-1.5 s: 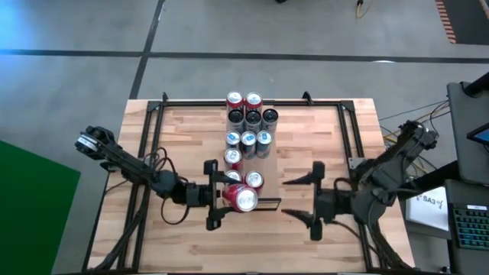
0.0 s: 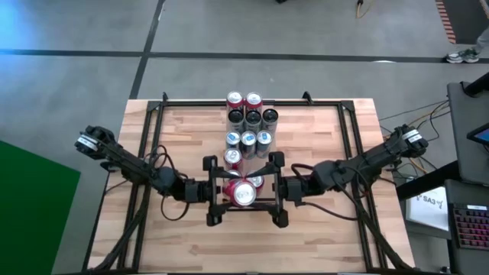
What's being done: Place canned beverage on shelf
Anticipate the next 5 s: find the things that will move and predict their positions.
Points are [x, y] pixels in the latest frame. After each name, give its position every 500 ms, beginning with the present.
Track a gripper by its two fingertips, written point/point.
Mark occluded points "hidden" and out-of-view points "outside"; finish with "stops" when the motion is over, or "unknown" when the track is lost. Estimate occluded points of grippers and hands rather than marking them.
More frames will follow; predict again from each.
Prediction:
red soda can: [240, 192] [241, 188] [242, 184] [249, 172] [261, 154] [273, 127] [287, 86] [290, 92] [286, 97] [282, 98] [282, 100]
robot's left gripper: [240, 181]/[241, 202] [241, 173]/[243, 195] [241, 171]/[244, 192] [242, 169]/[245, 191] [237, 163]/[242, 191] [224, 137]/[232, 164] [218, 104]/[231, 127] [215, 90]/[229, 110] stops
robot's right gripper: [245, 202]/[244, 176] [240, 195]/[239, 170] [236, 193]/[236, 167] [235, 192]/[235, 170] [245, 185]/[244, 162] [266, 123]/[272, 103] [277, 89]/[283, 73] [282, 92]/[288, 79] [279, 98]/[284, 85] [273, 98]/[278, 86] [276, 100]/[281, 88]

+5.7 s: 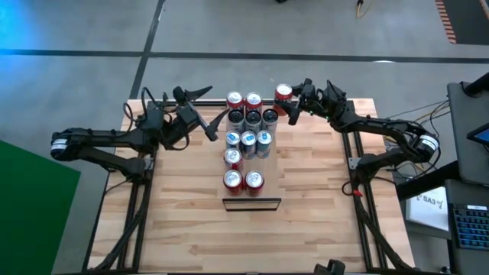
red soda can: [282, 100] [282, 99] [277, 101] [274, 104] stops
robot's right gripper: [276, 99]/[281, 88] [275, 96]/[282, 86] [270, 99]/[276, 89] [267, 102]/[273, 91] [266, 105]/[272, 92] [265, 105]/[272, 92] [266, 105]/[272, 93] [265, 105]/[272, 91] [266, 104]/[273, 90] [268, 102]/[275, 87] [275, 98]/[282, 83]

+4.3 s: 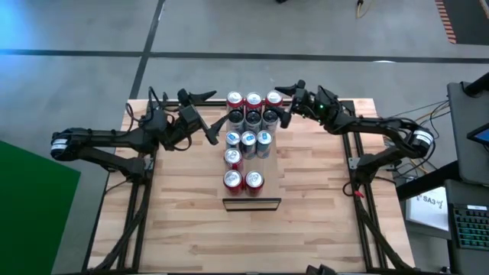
robot's left gripper: [217, 92]/[230, 112] [217, 93]/[230, 112] [217, 93]/[230, 113] [217, 93]/[231, 113] [217, 93]/[231, 113] [217, 92]/[230, 112] [216, 90]/[230, 110] [217, 91]/[230, 112] [217, 115]/[227, 138] [206, 136]/[211, 161] [213, 146]/[217, 172]
robot's right gripper: [267, 103]/[274, 88] [271, 100]/[278, 85] [284, 98]/[290, 90] [283, 100]/[283, 100] [278, 102]/[278, 102] [277, 103]/[277, 103] [275, 103]/[275, 103] [274, 103]/[274, 103] [279, 114]/[279, 114] [284, 132]/[284, 132] [284, 146]/[284, 146]

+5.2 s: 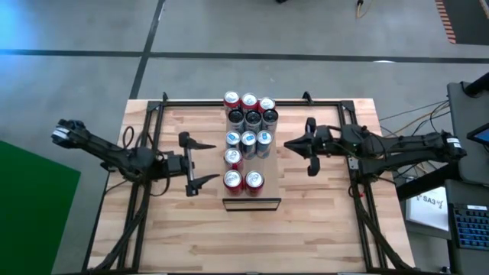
robot's left gripper: [216, 148]/[220, 173] [216, 155]/[218, 180] [212, 153]/[214, 179] [214, 154]/[217, 178] [213, 150]/[216, 173] [195, 143]/[199, 165] [188, 142]/[191, 163] [185, 142]/[189, 163] [190, 148]/[192, 168] stops
robot's right gripper: [283, 145]/[283, 145] [282, 156]/[282, 156] [282, 161]/[282, 161] [282, 162]/[282, 162] [284, 157]/[284, 157] [293, 149]/[293, 149] [301, 149]/[301, 149] [311, 151]/[311, 151] [308, 155]/[308, 155] [308, 147]/[308, 147] [308, 147]/[308, 147]

